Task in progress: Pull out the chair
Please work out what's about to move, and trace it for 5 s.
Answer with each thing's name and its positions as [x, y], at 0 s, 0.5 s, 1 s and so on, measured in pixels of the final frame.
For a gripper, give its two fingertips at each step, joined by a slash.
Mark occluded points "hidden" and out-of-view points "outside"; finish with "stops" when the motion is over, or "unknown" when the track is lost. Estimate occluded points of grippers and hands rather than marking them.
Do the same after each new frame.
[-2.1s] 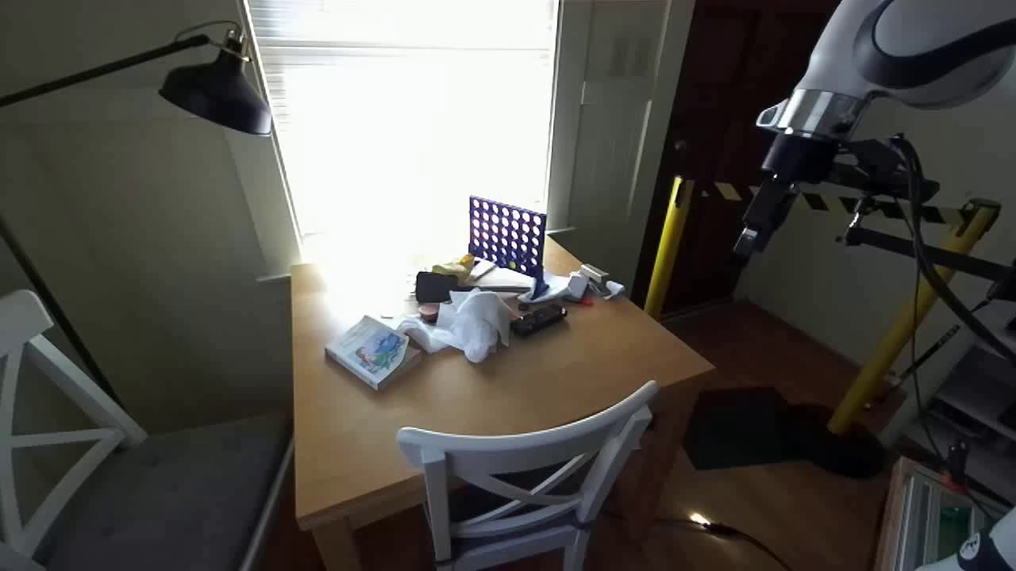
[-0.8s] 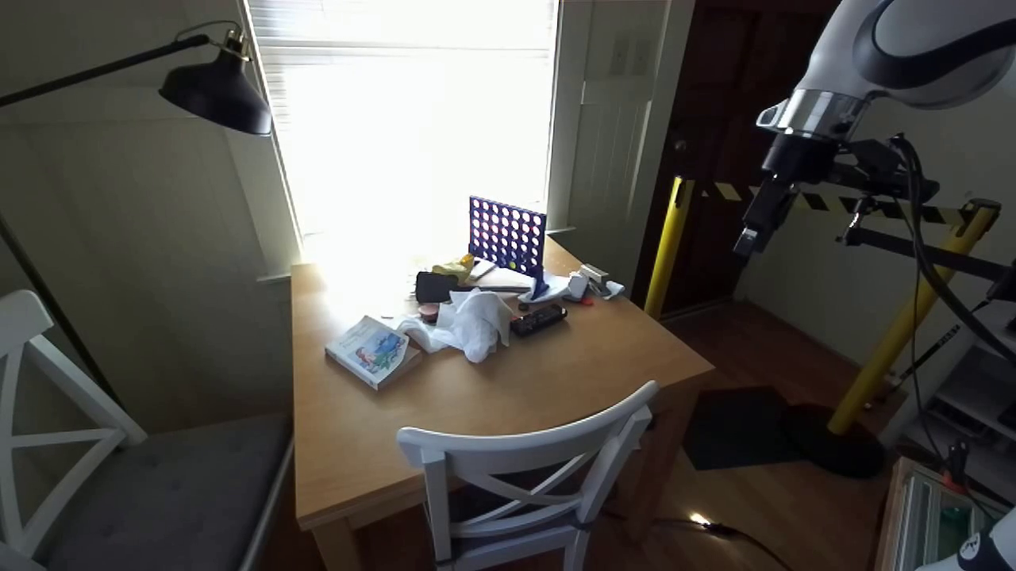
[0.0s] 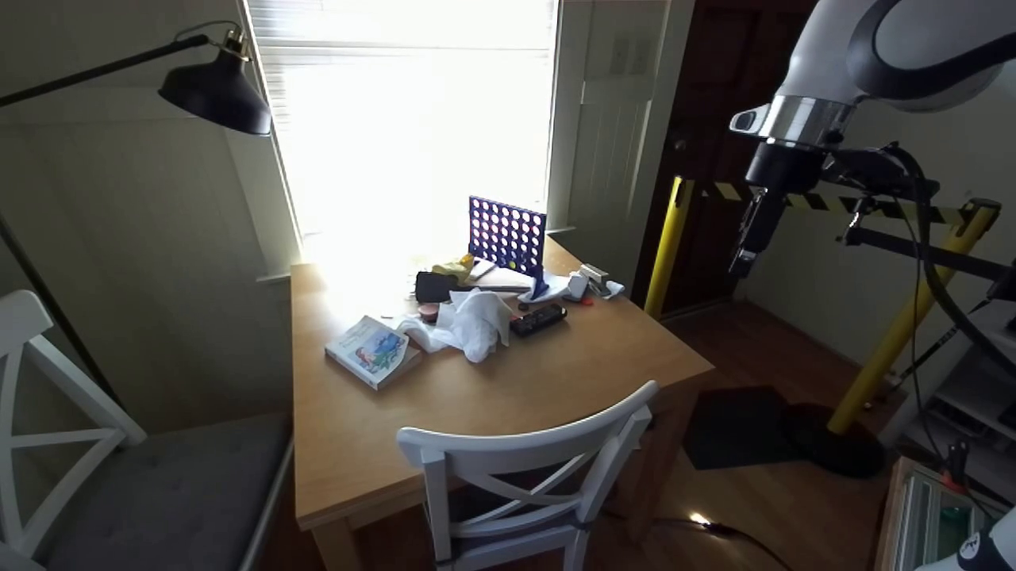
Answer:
gripper: [738, 261]/[737, 276] [712, 314]/[736, 354] [711, 322]/[738, 366] [710, 323]/[738, 368] [648, 324]/[679, 380] [581, 351]/[607, 408] [572, 367]/[596, 422] [557, 386]/[581, 439] [545, 405]/[570, 457] [542, 407]/[567, 458] [540, 421]/[561, 464]

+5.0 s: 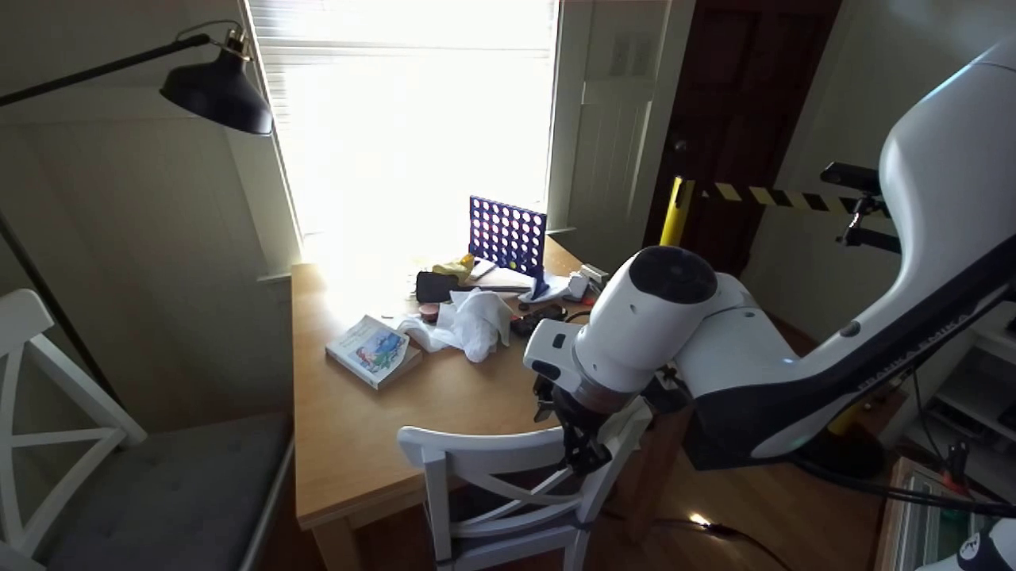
white wooden chair with gray cushion: [514, 489] [514, 489] [514, 489] [514, 489] [514, 492] [514, 505] [516, 516] [518, 525] [521, 533] [526, 537] [531, 540]
gripper: [540, 421]/[561, 464] [537, 410]/[554, 454] [536, 419]/[552, 461] [535, 436]/[541, 454] [536, 439]/[542, 456] [540, 466]/[547, 484] [541, 494]/[550, 514] [549, 524]/[559, 545] [572, 549]/outside [602, 560]/outside [637, 557]/outside

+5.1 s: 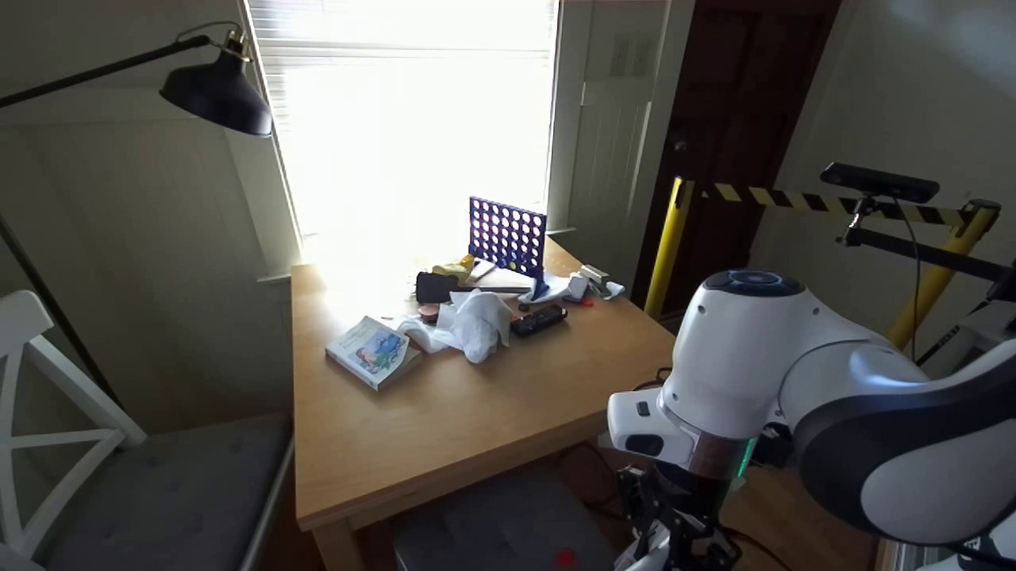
white wooden chair with gray cushion: [532, 541] [537, 539] [542, 538] [546, 536] [546, 536] [546, 536] [547, 535] [548, 533] [549, 532] stops
gripper: [644, 556]/outside [668, 546]/[689, 563] [679, 530]/[701, 546] [680, 521]/[702, 535] [680, 521]/[702, 535] [681, 517]/[703, 531] [681, 516]/[703, 530] [683, 515]/[720, 534] [692, 504]/[770, 519] [732, 470]/[816, 471] [741, 385]/[830, 400]

